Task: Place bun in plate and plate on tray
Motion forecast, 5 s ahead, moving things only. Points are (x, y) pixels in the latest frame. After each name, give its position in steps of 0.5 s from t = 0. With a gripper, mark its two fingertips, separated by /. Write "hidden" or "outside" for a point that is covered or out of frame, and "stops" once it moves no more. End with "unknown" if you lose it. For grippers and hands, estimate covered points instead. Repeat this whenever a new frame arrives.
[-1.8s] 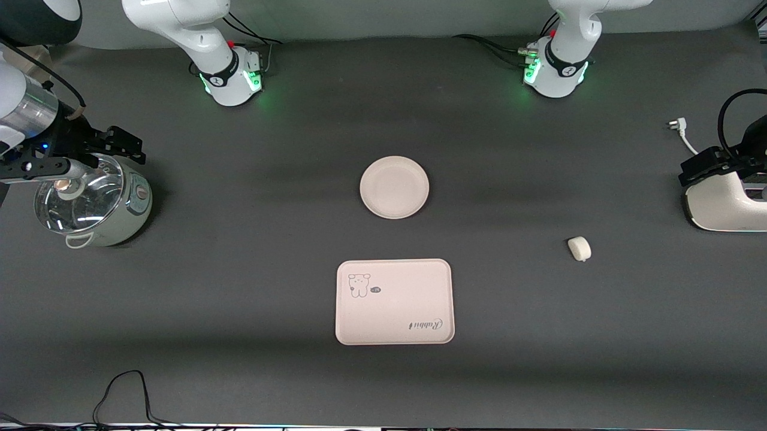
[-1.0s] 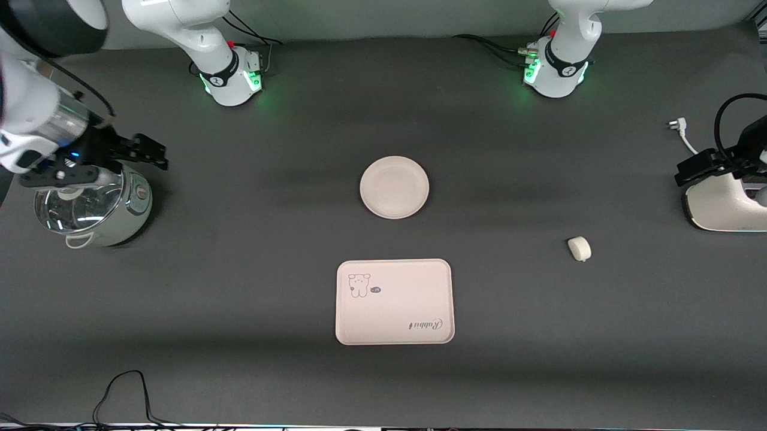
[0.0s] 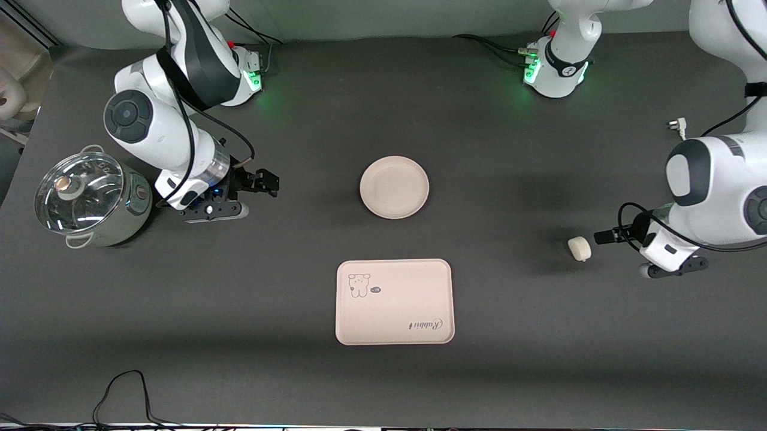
small white bun: (579, 249) (579, 249) (579, 249) (579, 249) (582, 250) (605, 237) (629, 201) hidden hidden hidden hidden
robot's left gripper: (598, 238)/(632, 232) (582, 236)/(613, 230) (569, 244)/(599, 238) (563, 245)/(591, 239) (569, 244)/(581, 242) (588, 235)/(602, 233) (643, 181)/(661, 178) (540, 178)/(557, 174) (411, 185)/(424, 180) (389, 181)/(401, 176) (389, 187)/(413, 177)
robot's right gripper: (237, 197)/(274, 193) (245, 202)/(281, 198) (245, 202)/(281, 198) (246, 203)/(281, 199) (246, 204)/(282, 200) (253, 198)/(289, 193) (265, 194)/(300, 187) (273, 192)/(308, 185) (277, 197)/(312, 190) (290, 203)/(324, 196) (309, 209)/(341, 204)

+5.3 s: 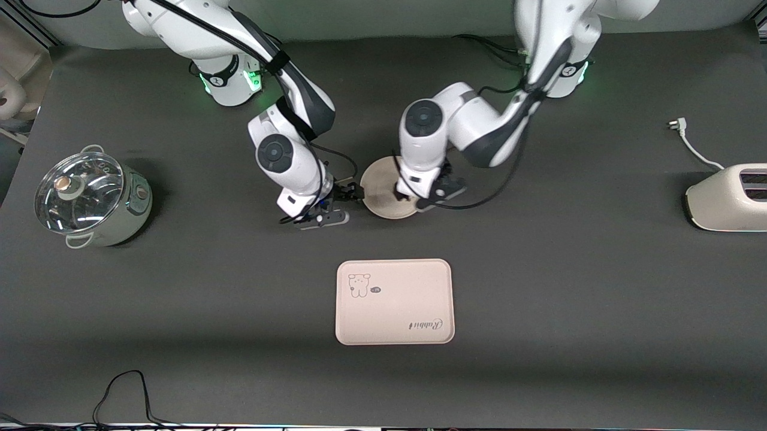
small white bun: (403, 189) (403, 189) (403, 189) (405, 191) (407, 204) (414, 232) (411, 267) (404, 303) (404, 311) stops
round cream plate: (394, 187) (394, 187) (394, 187) (397, 188) (400, 201) (404, 227) (401, 261) (395, 298) (395, 306) stops
robot's left gripper: (406, 197)/(435, 182) (515, 233)/(550, 217) (627, 242)/(666, 230) (638, 216)/(682, 206) (647, 205)/(692, 194) (660, 187)/(705, 175) (665, 189)/(711, 179) (665, 190)/(710, 180) (659, 190)/(704, 180) (661, 186)/(705, 176) (659, 183)/(703, 173)
robot's right gripper: (326, 206)/(356, 201) (353, 191)/(382, 186) (354, 193)/(373, 190) (363, 192)/(364, 192) (360, 204)/(362, 204) (365, 224)/(367, 224) (347, 276)/(348, 276) (356, 300)/(357, 300) (355, 304)/(365, 304) (337, 292)/(369, 290) (250, 247)/(288, 244)

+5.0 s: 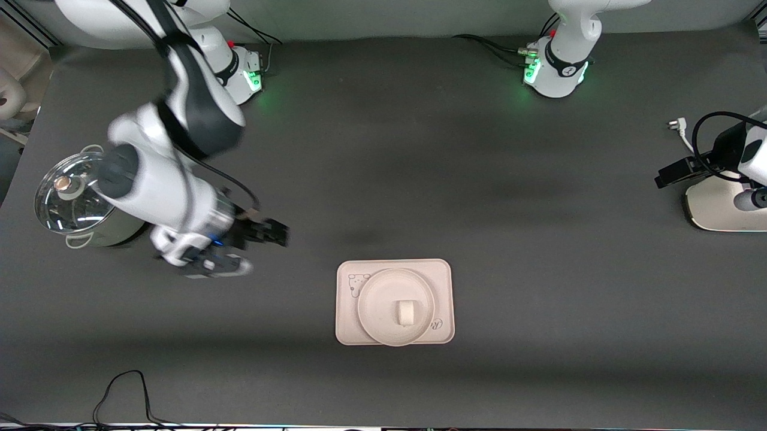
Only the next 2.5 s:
robot's right gripper: (246, 245)/(283, 242) (130, 194)/(171, 193) (109, 165)/(155, 164) (112, 165)/(156, 166) (106, 160)/(148, 163) (107, 164)/(149, 166)

